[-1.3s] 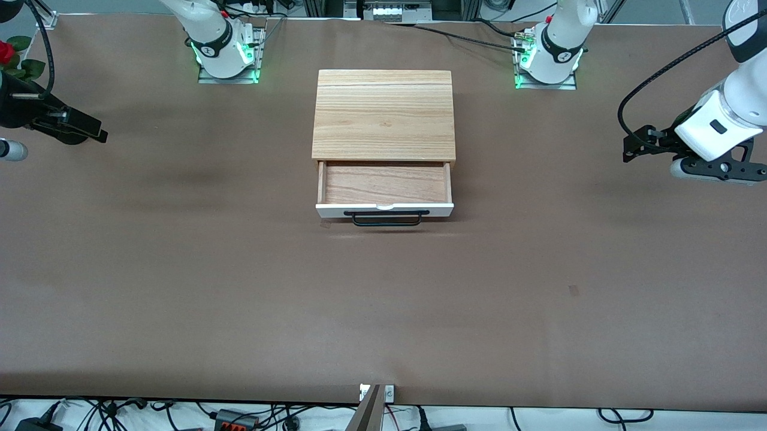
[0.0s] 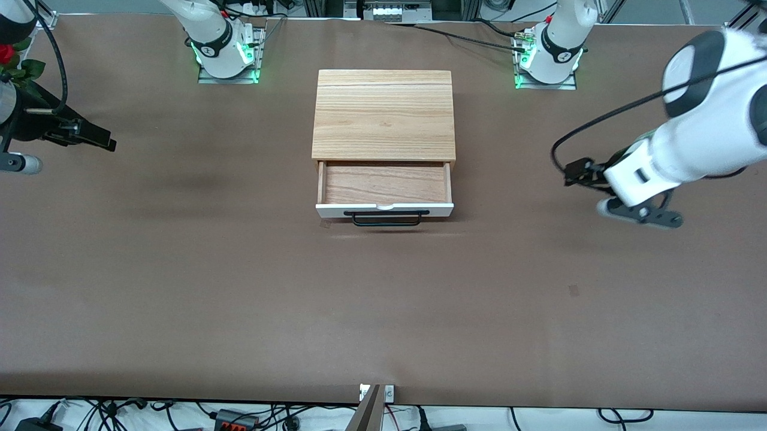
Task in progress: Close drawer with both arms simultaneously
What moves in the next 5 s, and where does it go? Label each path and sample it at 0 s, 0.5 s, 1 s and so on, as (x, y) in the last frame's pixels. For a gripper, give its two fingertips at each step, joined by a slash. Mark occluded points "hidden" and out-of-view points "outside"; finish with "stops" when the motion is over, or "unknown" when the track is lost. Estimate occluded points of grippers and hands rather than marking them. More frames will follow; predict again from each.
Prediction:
white-fronted wooden drawer with black handle: (385, 192) (385, 192) (385, 192) (385, 192) (385, 192) (385, 192) (385, 188) (385, 183) (384, 177) (384, 170) (383, 169)
robot's left gripper: (567, 182)/(608, 192) (517, 209)/(554, 221) (481, 227)/(516, 236) (462, 226)/(494, 234) (446, 219)/(478, 228) (435, 213)/(467, 222) (432, 210)/(464, 220) (429, 204)/(461, 214) (429, 185)/(461, 195) (431, 166)/(462, 178) (430, 166)/(461, 178)
robot's right gripper: (70, 142)/(113, 147) (104, 174)/(145, 176) (197, 218)/(232, 215) (245, 243)/(277, 240) (286, 235)/(318, 232) (306, 226)/(338, 223) (308, 223)/(339, 220) (309, 217)/(341, 213) (310, 198)/(341, 194) (307, 181)/(339, 175) (308, 181)/(339, 175)

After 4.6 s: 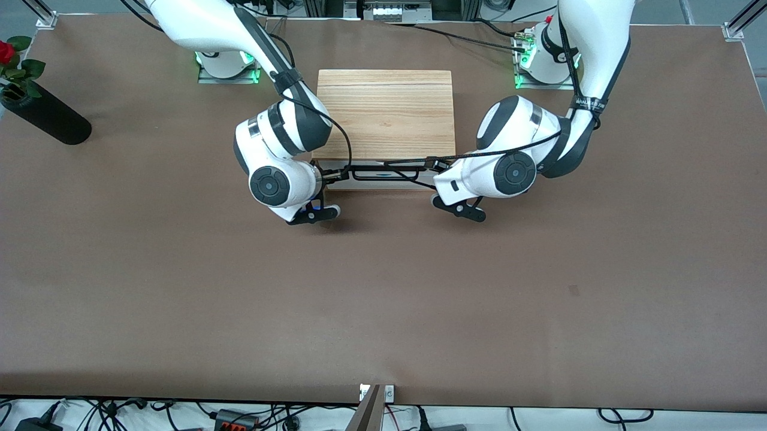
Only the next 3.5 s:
robot's left gripper: (431, 166)/(462, 178) (430, 167)/(461, 178) (431, 180)/(463, 191) (466, 208)/(500, 217) (515, 199)/(552, 208) (594, 193)/(637, 198) (646, 168)/(693, 171) (633, 154)/(680, 156)
robot's right gripper: (307, 181)/(339, 175) (308, 181)/(339, 175) (309, 188)/(341, 181) (275, 202)/(313, 196) (175, 178)/(222, 175) (100, 151)/(149, 149) (73, 145)/(119, 143) (57, 135)/(106, 134)

